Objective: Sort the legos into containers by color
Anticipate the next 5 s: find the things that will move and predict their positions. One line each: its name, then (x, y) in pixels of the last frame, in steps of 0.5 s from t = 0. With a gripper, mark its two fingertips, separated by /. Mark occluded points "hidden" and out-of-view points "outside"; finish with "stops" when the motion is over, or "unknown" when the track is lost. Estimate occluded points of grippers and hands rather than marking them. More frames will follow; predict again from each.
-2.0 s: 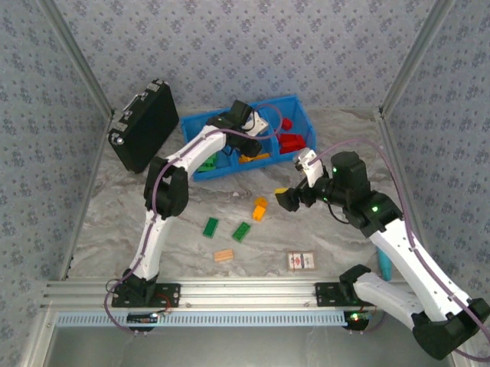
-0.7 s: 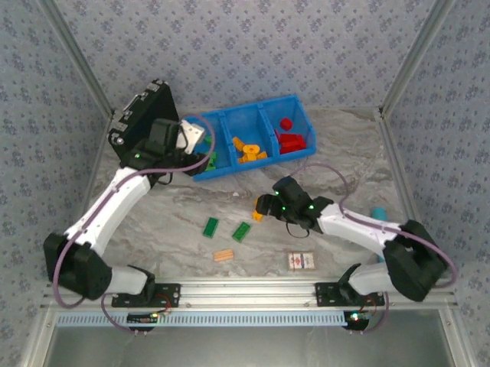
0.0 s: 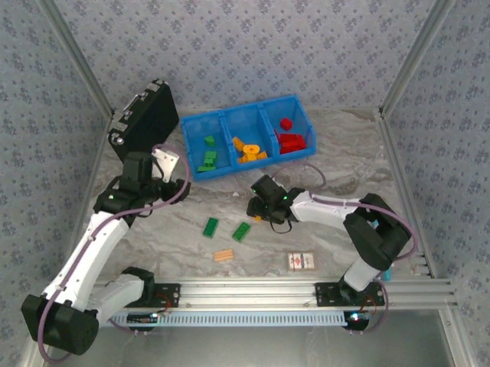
orange rectangular lego brick: (259, 214) (260, 215) hidden hidden (260, 153) (260, 153) hidden (260, 153) stops
robot's left gripper: (170, 177)/(187, 183) (164, 181)/(190, 191) (159, 178)/(186, 186) (158, 178)/(185, 185) (156, 177)/(184, 185) (157, 177)/(184, 185) (157, 177)/(184, 185) stops
robot's right gripper: (253, 210)/(269, 214) (257, 210)/(266, 212) (255, 195)/(263, 195) (257, 150)/(265, 150) (251, 147)/(260, 147) (251, 149)/(263, 149) (251, 166)/(264, 165) (253, 197)/(272, 197) (254, 204)/(273, 206) (257, 203)/(273, 206) (261, 203)/(271, 205)

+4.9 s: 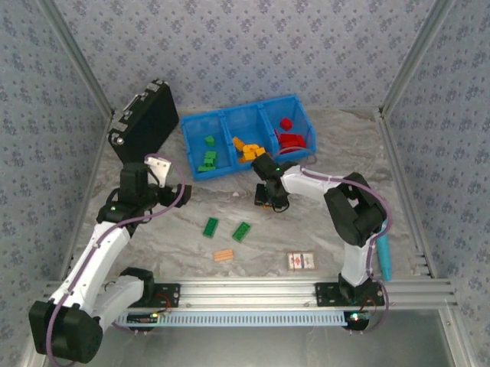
orange rounded lego brick: (265, 202) hidden hidden hidden hidden hidden hidden (246, 135) stops
robot's right gripper: (261, 203)/(271, 205) (262, 197)/(271, 198) (252, 158)/(260, 158) (247, 141)/(255, 141) (247, 137)/(258, 137) (242, 135)/(256, 134) (239, 139)/(253, 136) (243, 189)/(256, 189) (236, 212)/(252, 217) (232, 226)/(249, 233) (237, 232)/(248, 235)

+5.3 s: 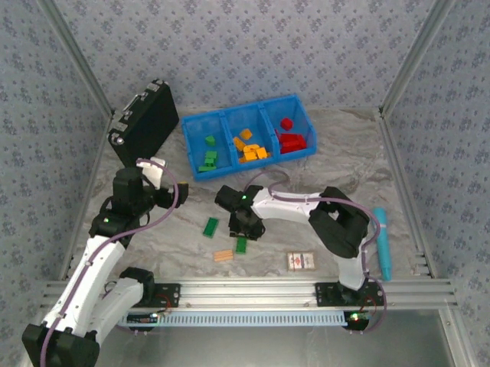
green rectangular lego brick: (241, 244) (238, 233) (224, 194) (210, 157) hidden hidden (220, 161) (220, 161) (220, 161) (220, 161) hidden
dark green rectangular lego brick: (211, 227) (211, 227) (211, 227) (211, 227) (211, 227) (211, 227) (211, 227) (212, 224) (216, 217) (220, 210) (212, 162)
robot's left gripper: (156, 177)/(184, 183) (155, 177)/(183, 183) (143, 175)/(173, 179) (140, 176)/(170, 180) (140, 177)/(171, 180) (143, 177)/(173, 181) (142, 174)/(172, 181) (141, 174)/(172, 182) (140, 175)/(171, 182) stops
robot's right gripper: (238, 236)/(248, 237) (237, 230)/(245, 230) (224, 174)/(231, 173) (209, 148)/(216, 145) (210, 149)/(220, 144) (215, 170)/(228, 166) (211, 214)/(232, 211) (204, 221)/(226, 221) (204, 223)/(219, 223) (210, 221)/(218, 220) (205, 144)/(213, 143)

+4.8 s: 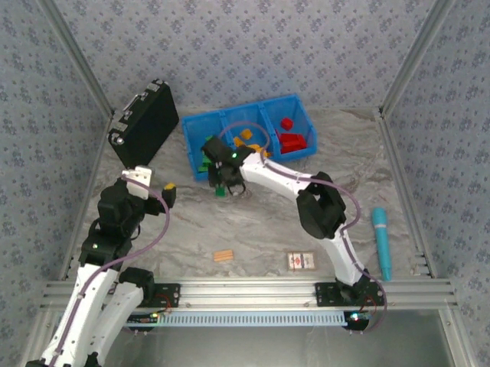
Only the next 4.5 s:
dark green rectangular lego brick: (220, 187) (205, 138) hidden hidden (203, 148) stops
robot's left gripper: (139, 178)/(171, 184) (137, 178)/(169, 184) (138, 177)/(169, 184) (147, 177)/(176, 184) (121, 184)/(148, 179) (145, 183)/(171, 182) (139, 176)/(165, 173) stops
robot's right gripper: (216, 182)/(223, 182) (202, 131)/(210, 130) (203, 137)/(216, 134) (194, 147)/(216, 132) (281, 172)/(308, 161) (318, 185)/(348, 185) (349, 190)/(376, 199) (327, 177)/(353, 179) stops

